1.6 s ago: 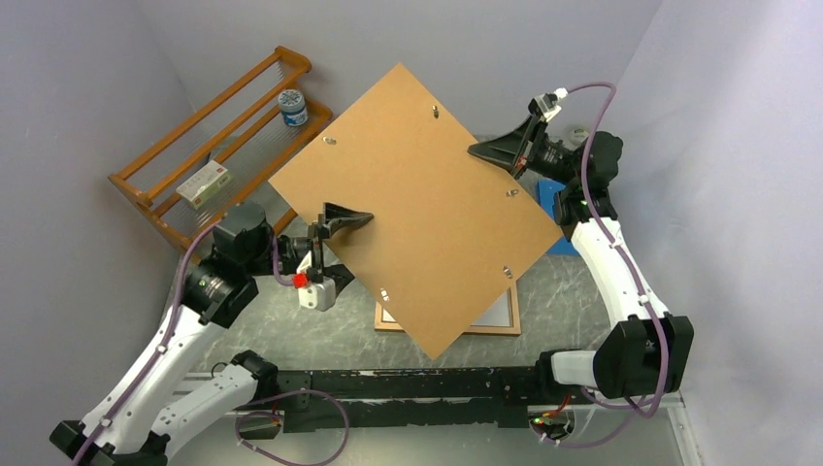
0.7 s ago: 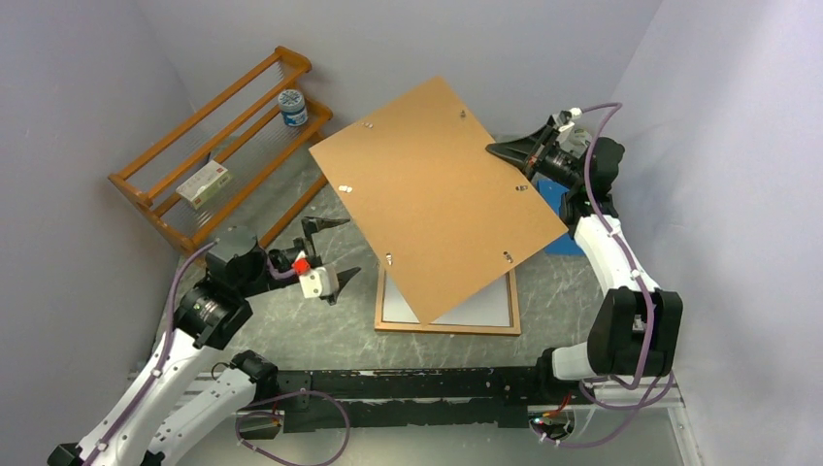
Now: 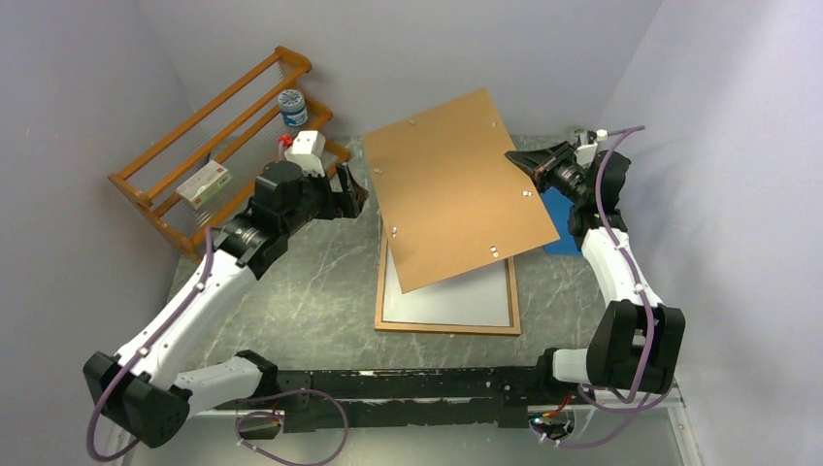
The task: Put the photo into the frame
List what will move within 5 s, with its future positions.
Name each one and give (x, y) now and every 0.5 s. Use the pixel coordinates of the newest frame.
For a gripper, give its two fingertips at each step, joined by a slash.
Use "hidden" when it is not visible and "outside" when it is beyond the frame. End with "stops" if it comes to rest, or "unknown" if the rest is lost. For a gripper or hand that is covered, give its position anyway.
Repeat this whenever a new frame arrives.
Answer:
brown backing board: (447, 182) (447, 181) (447, 181) (450, 183) (453, 184) (457, 186) (459, 208) (453, 242) (448, 239) stops
robot's left gripper: (331, 190)/(366, 191) (363, 199)/(376, 183) (382, 181)/(382, 180) (382, 163)/(382, 163) (365, 172)/(369, 159) (347, 193)/(355, 177) (328, 221)/(342, 206) (333, 238)/(346, 224) (357, 254)/(371, 242) (370, 256)/(381, 247) (375, 257)/(385, 249)
robot's right gripper: (508, 154)/(508, 154) (511, 153)/(511, 154) (509, 153)/(509, 153) (506, 167)/(505, 171) (503, 180)/(503, 180) (508, 181)/(508, 181) (508, 200)/(508, 200) (497, 233)/(497, 233) (491, 229)/(491, 229) (489, 233)/(489, 233) (489, 236)/(489, 236)

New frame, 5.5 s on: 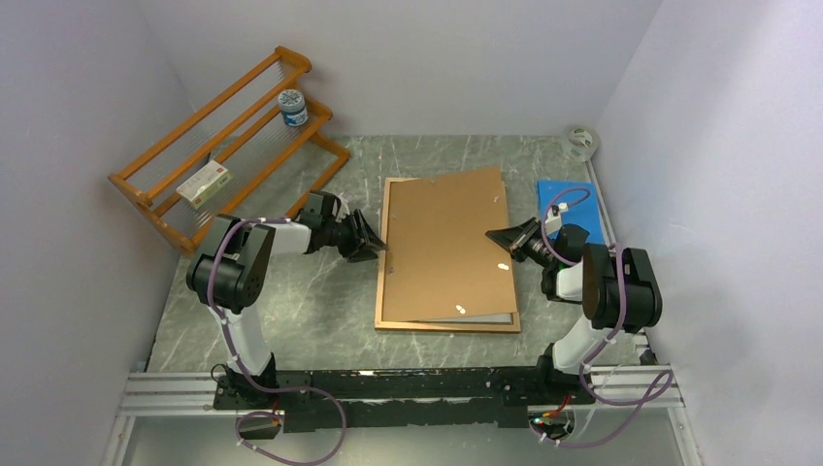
robot's right gripper: (488, 233)/(488, 233) (485, 228)/(494, 243) (492, 226)/(513, 244) (482, 238)/(501, 252) (477, 245)/(503, 254) (477, 252)/(499, 258) (471, 250)/(495, 257) (477, 252)/(503, 260) (475, 252)/(498, 262) (472, 248)/(494, 259) (488, 263)/(514, 275)

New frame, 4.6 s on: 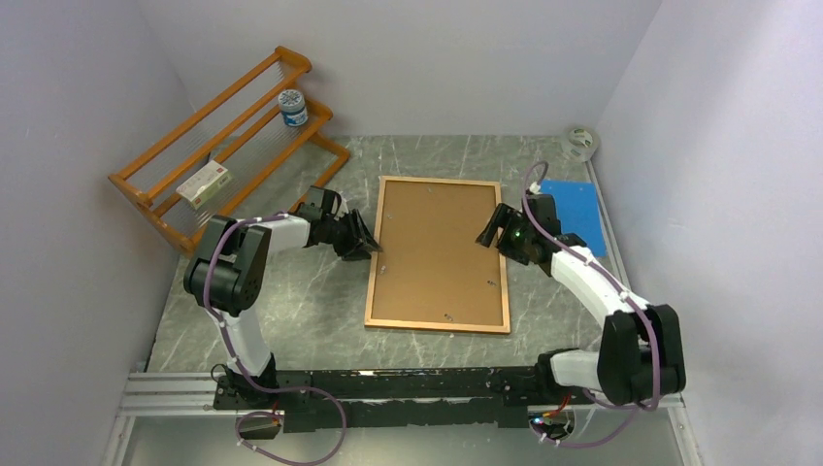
brown backing board: (438, 251) (438, 251) (418, 257) (413, 261) stops
wooden picture frame: (438, 251) (438, 251) (418, 257) (413, 261) stops
robot's left gripper: (370, 256)/(380, 250) (371, 259)/(377, 256) (352, 269)/(358, 266) (331, 283)/(351, 274) (331, 282)/(350, 273) (333, 280)/(350, 272) (333, 283)/(348, 277) (336, 280)/(347, 276) (338, 279)/(348, 275) (336, 280)/(350, 274) (334, 268)/(352, 259)
robot's right gripper: (479, 240)/(503, 251) (485, 270)/(510, 281) (463, 276)/(488, 283) (457, 291)/(484, 292) (467, 289)/(491, 290) (468, 281)/(490, 282) (464, 287)/(488, 287) (469, 286)/(484, 286) (476, 287)/(483, 287) (469, 268)/(489, 272) (459, 219)/(482, 225)

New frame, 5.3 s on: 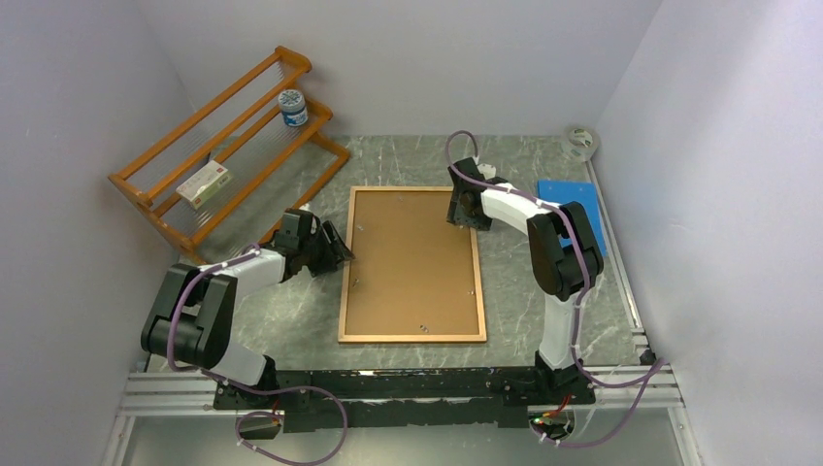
robot's right gripper: (458, 223)/(478, 227) (469, 224)/(476, 226) (459, 217)/(482, 221) (402, 251)/(411, 254) (365, 280)/(369, 282) (353, 282)/(354, 282) (351, 284)/(353, 284) (379, 220)/(388, 224) (369, 222)/(378, 226) (357, 223)/(364, 227) (355, 223)/(360, 227)

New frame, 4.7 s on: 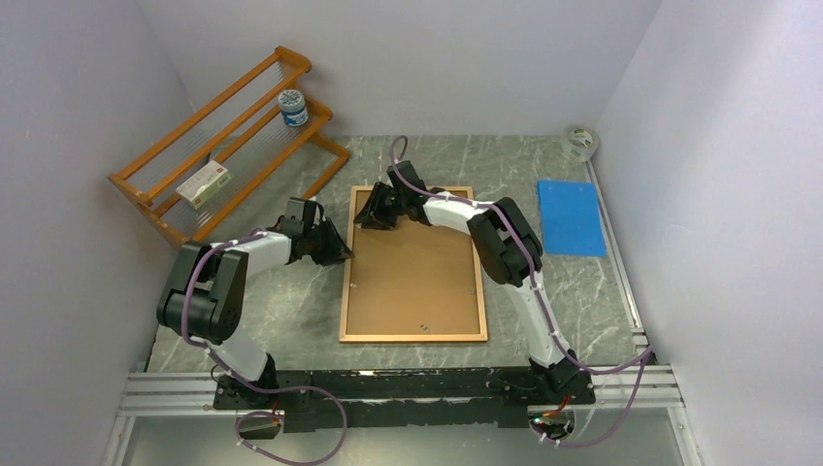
robot's right gripper: (355, 223)/(361, 226) (356, 224)/(360, 226) (357, 225)/(360, 227) (355, 222)/(361, 227) (354, 230)/(357, 232) (351, 229)/(356, 232) (356, 228)/(360, 232) (354, 225)/(359, 228) (352, 223)/(357, 227) (384, 197)/(394, 205) (395, 194)/(404, 204)

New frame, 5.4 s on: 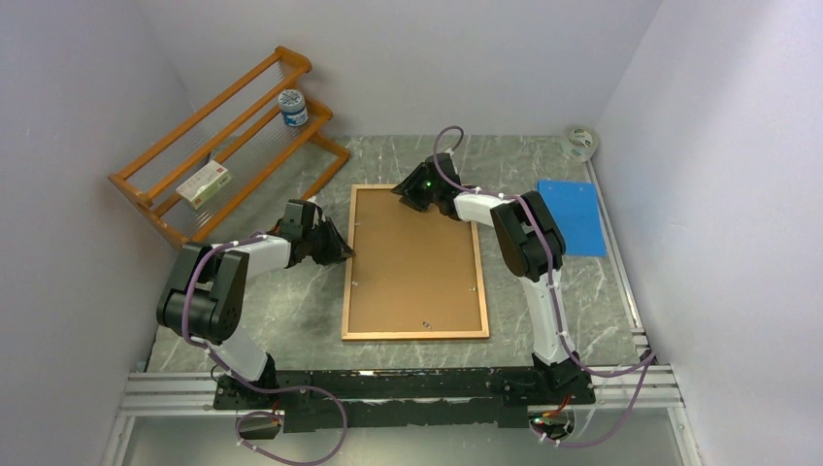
robot's right gripper: (394, 191)/(402, 199) (399, 185)/(406, 192) (394, 184)/(400, 190) (393, 181)/(401, 190) (422, 200)/(436, 205) (421, 292)/(433, 291) (421, 310)/(431, 308) (425, 315)/(431, 314) (424, 321)/(430, 320) (421, 317)/(432, 315) (452, 276)/(475, 279)

